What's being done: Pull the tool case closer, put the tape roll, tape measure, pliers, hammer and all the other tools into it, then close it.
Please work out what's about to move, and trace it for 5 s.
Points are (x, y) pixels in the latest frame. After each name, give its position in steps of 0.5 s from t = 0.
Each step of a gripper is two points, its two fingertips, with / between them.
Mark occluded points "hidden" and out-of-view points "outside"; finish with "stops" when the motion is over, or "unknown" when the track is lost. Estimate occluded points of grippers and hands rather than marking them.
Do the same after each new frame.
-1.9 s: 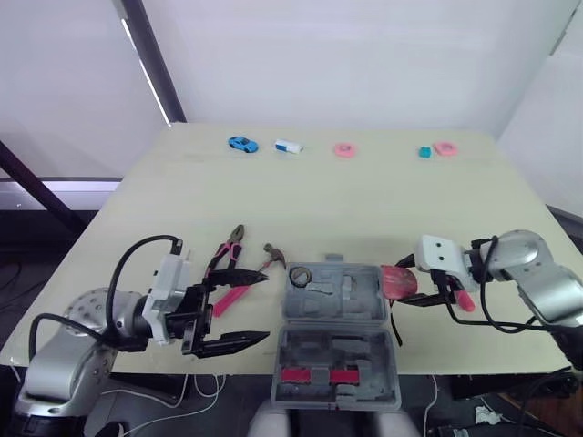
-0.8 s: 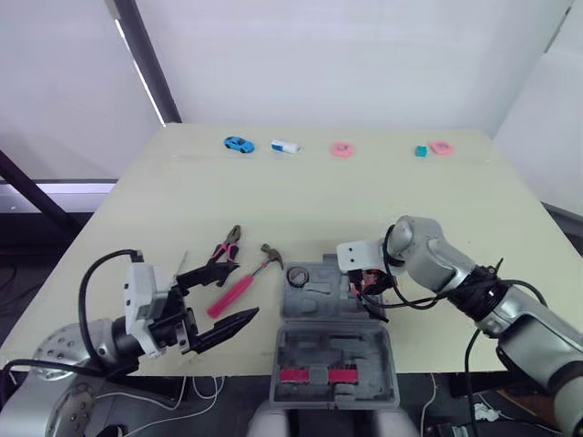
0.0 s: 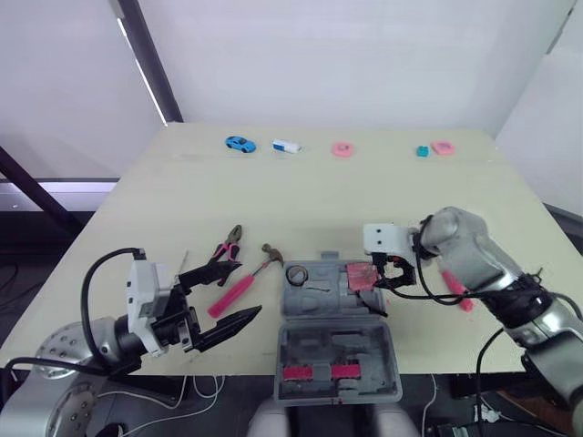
left gripper: (242, 263)/(262, 306) (244, 262)/(263, 305) (244, 261)/(264, 305) (241, 262)/(261, 303) (228, 263)/(252, 296) (170, 287)/(203, 303) (122, 313)/(160, 317) (125, 306)/(164, 310) (163, 266)/(199, 272) (199, 244)/(232, 250) (215, 247)/(244, 251)
right gripper: (372, 259)/(373, 285) (364, 260)/(361, 283) (358, 262)/(353, 283) (359, 265)/(353, 285) (370, 265)/(362, 284) (462, 294)/(444, 308) (536, 326)/(506, 336) (513, 319)/(483, 338) (440, 273)/(423, 308) (386, 244)/(377, 290) (379, 244)/(368, 288)

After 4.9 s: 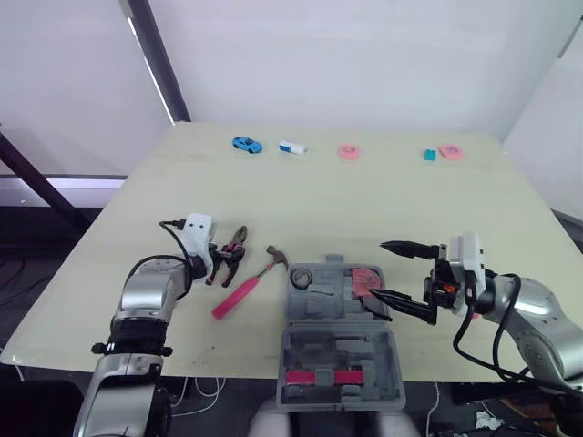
pink and black pliers: (229, 257) (230, 257) (233, 254) (236, 251) (270, 252) (316, 255) (324, 258) (326, 258) (328, 259) (333, 262) (344, 267)
left gripper: (212, 246)/(242, 250) (224, 249)/(249, 254) (229, 244)/(252, 252) (234, 239)/(255, 249) (271, 237)/(285, 254) (323, 238)/(328, 263) (331, 241)/(335, 266) (333, 241)/(337, 267) (335, 243)/(340, 267) (337, 238)/(339, 267) (297, 244)/(296, 280)
right gripper: (379, 245)/(368, 290) (382, 242)/(366, 283) (383, 243)/(369, 284) (385, 244)/(372, 284) (378, 240)/(369, 280) (363, 235)/(359, 275) (348, 238)/(346, 276) (345, 241)/(343, 276) (346, 249)/(345, 267) (353, 256)/(352, 267) (365, 260)/(363, 271)

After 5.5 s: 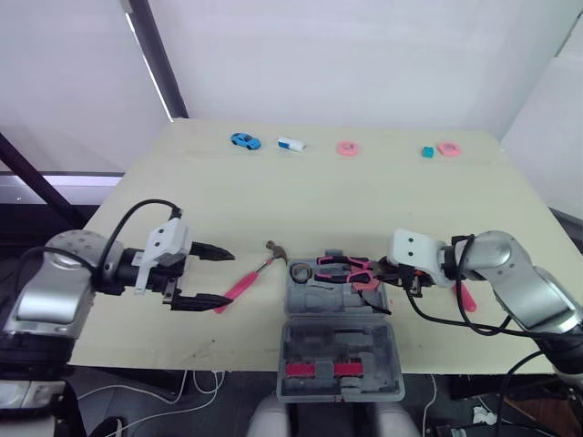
pink and black pliers: (356, 270) (337, 284) (329, 293) (323, 297) (323, 300) (322, 300) (323, 301) stops
left gripper: (235, 258)/(234, 300) (227, 254)/(226, 297) (233, 249)/(232, 293) (239, 249)/(236, 294) (239, 246)/(237, 292) (241, 246)/(239, 291) (242, 249)/(241, 294) (239, 252)/(242, 293) (227, 252)/(243, 285) (136, 300)/(171, 314) (130, 314)/(164, 330)
right gripper: (377, 264)/(375, 276) (359, 277)/(357, 288) (350, 287)/(350, 298) (345, 293)/(345, 304) (336, 274)/(339, 299) (327, 277)/(329, 286) (326, 283)/(327, 288) (336, 278)/(336, 282) (360, 255)/(360, 259) (486, 288)/(466, 297) (518, 315)/(488, 334)

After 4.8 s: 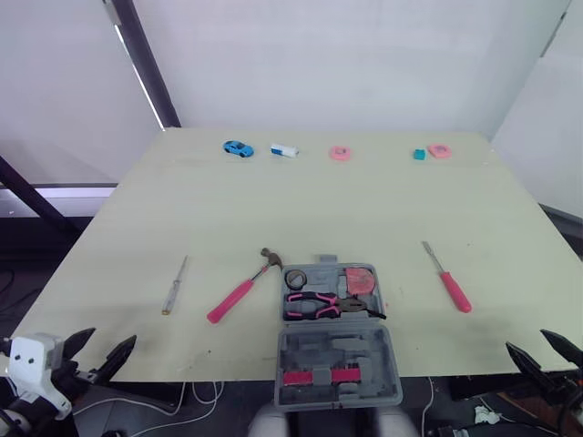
pink tape measure: (361, 280) (361, 280) (361, 280) (361, 280) (361, 280) (361, 279) (362, 275) (363, 271) (364, 267) (361, 259) (360, 254)
pink and black pliers: (322, 306) (322, 306) (322, 306) (322, 306) (322, 306) (323, 305) (325, 299) (326, 293) (328, 287) (326, 278) (325, 272)
grey tool case: (336, 335) (336, 335) (336, 335) (336, 335) (336, 335) (336, 334) (336, 328) (335, 322) (335, 314) (334, 304) (332, 297)
left gripper: (96, 328)/(137, 335) (181, 292)/(205, 321) (227, 307)/(238, 322) (265, 319)/(266, 323) (273, 321)/(273, 325) (278, 322)/(278, 325) (283, 315)/(282, 318) (288, 308)/(287, 311) (292, 301)/(290, 304) (291, 291)/(290, 294) (291, 284)/(290, 287)
right gripper: (540, 330)/(506, 342) (485, 294)/(461, 321) (436, 309)/(426, 323) (394, 321)/(394, 324) (379, 321)/(379, 324) (378, 320)/(378, 323) (378, 316)/(378, 319) (377, 311)/(377, 314) (377, 305)/(377, 308) (374, 293)/(374, 296) (371, 288)/(371, 291)

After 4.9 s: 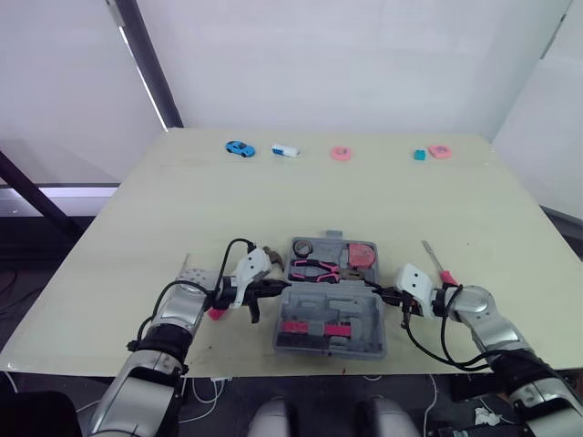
left gripper: (291, 284)/(290, 287) (291, 284)/(289, 287) (290, 284)/(288, 287) (290, 285)/(288, 287) (290, 285)/(288, 288) (290, 285)/(288, 288) (290, 286)/(288, 288) (277, 278)/(276, 281) (212, 279)/(224, 287) (140, 302)/(173, 310) (122, 305)/(164, 306)
right gripper: (372, 290)/(372, 292) (371, 284)/(371, 287) (370, 283)/(370, 286) (369, 282)/(369, 285) (369, 282)/(369, 284) (371, 283)/(371, 285) (374, 284)/(374, 286) (392, 278)/(392, 281) (464, 280)/(456, 285) (540, 312)/(512, 318) (527, 309)/(498, 329)

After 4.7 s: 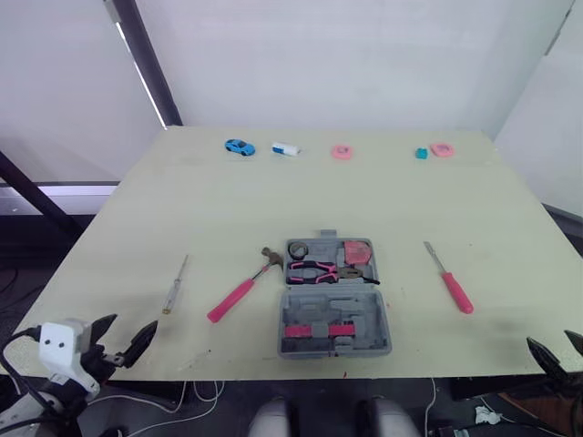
clear tester screwdriver: (175, 286) (175, 286) (177, 285) (181, 282) (182, 281) (201, 277) (225, 271) (276, 270) (311, 278) (321, 288) (328, 294)
left gripper: (117, 314)/(158, 320) (126, 299)/(168, 297) (141, 288)/(183, 283) (165, 284)/(203, 282) (178, 279)/(195, 278) (200, 274)/(210, 276) (224, 269)/(230, 273) (271, 267)/(274, 275) (304, 273)/(305, 282) (318, 283)/(318, 291) (322, 287)/(322, 296)
right gripper: (565, 330)/(527, 338) (501, 295)/(480, 322) (448, 268)/(440, 311) (412, 253)/(412, 304) (414, 255)/(412, 305) (414, 255)/(412, 305) (414, 256)/(412, 306) (417, 257)/(414, 307) (421, 259)/(416, 307) stops

